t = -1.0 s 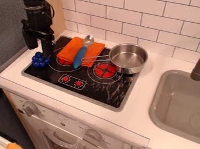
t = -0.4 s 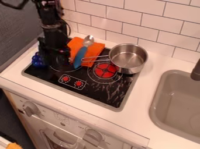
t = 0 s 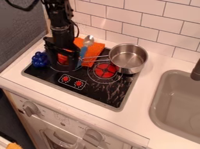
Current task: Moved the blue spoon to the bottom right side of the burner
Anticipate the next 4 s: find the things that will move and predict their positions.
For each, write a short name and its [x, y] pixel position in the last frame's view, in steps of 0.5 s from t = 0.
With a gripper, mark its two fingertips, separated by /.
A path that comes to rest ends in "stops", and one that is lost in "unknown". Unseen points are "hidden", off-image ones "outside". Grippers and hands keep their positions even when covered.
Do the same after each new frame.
blue-handled spoon: [83, 52] [83, 52] [83, 52] [82, 51] [79, 48] [77, 49] [76, 62] [79, 73] [85, 83]
orange cloth: [81, 51] [81, 51] [81, 51] [80, 51] [78, 51] [77, 52] [77, 54] stops
black robot gripper: [54, 64]/[71, 70] [56, 65]/[74, 71] [61, 66]/[78, 73] [63, 65]/[78, 70] [64, 61]/[75, 64] [64, 61]/[71, 63] [59, 77]/[66, 81] [61, 89]/[67, 93] [68, 98]/[73, 102]

